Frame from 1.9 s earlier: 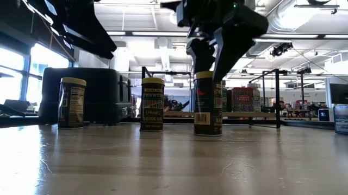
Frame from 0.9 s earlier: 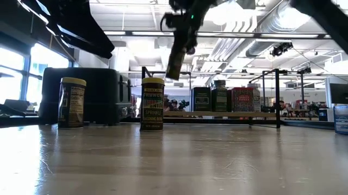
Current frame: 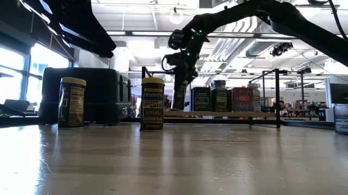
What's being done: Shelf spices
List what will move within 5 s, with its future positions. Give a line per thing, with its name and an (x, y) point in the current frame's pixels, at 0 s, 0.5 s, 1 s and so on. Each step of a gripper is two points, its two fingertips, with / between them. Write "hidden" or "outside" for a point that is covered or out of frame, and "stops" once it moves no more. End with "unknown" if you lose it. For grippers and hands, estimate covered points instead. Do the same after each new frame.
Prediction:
yellow-lidded seasoning jar: (152, 105) (152, 105) (152, 105) (152, 105) (154, 105) (181, 75) (182, 88) (181, 93) stops
robot's left gripper: (114, 55)/(116, 48) (113, 56)/(115, 48) (120, 64)/(123, 58) (140, 104)/(144, 106) (159, 97)/(165, 99) (181, 71)/(187, 69) (182, 84)/(187, 83) (182, 88)/(189, 88) (182, 79)/(189, 81) (171, 79)/(173, 81) (175, 90)/(175, 90)
robot's right gripper: (175, 89)/(180, 90) (177, 89)/(182, 89) (170, 29)/(171, 34) outside outside outside outside outside outside outside outside

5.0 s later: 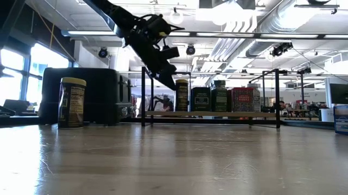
yellow-lidded seasoning jar: (72, 103) (72, 103) (72, 103) (72, 103) (99, 103) (109, 103) (122, 101) (129, 97) (134, 94) (184, 72) (185, 87)
robot's left gripper: (175, 90)/(175, 90) (159, 43)/(159, 43) (31, 39)/(27, 38) (57, 93)/(55, 95) (84, 87)/(83, 86) (97, 97)/(104, 90) (124, 85)/(130, 80) (129, 60)/(131, 53) (139, 72)/(142, 67) (182, 57)/(188, 53) (187, 73)/(193, 71)
robot's right gripper: outside outside outside outside outside outside outside/(209, 8) (141, 40)/(147, 48) (171, 43)/(175, 53) outside/(222, 8) outside/(236, 7)

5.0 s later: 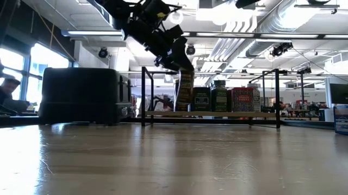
yellow-lidded seasoning jar: (185, 87) (182, 91) stops
robot's left gripper: (187, 73)/(193, 71) (184, 76)/(190, 74) (182, 74)/(189, 73) (174, 76)/(177, 76) (175, 86)/(176, 87) (166, 48)/(167, 47) (105, 27)/(105, 27) (95, 36)/(95, 36) (86, 39)/(86, 39) (91, 48)/(91, 48) (91, 49)/(91, 49)
robot's right gripper: outside/(236, 7) outside/(236, 6) outside/(235, 5) outside/(233, 4) outside/(233, 4) outside/(260, 5) outside/(295, 6) outside/(283, 2) (281, 28)/(276, 34) (280, 36)/(276, 42) (280, 36)/(276, 43)

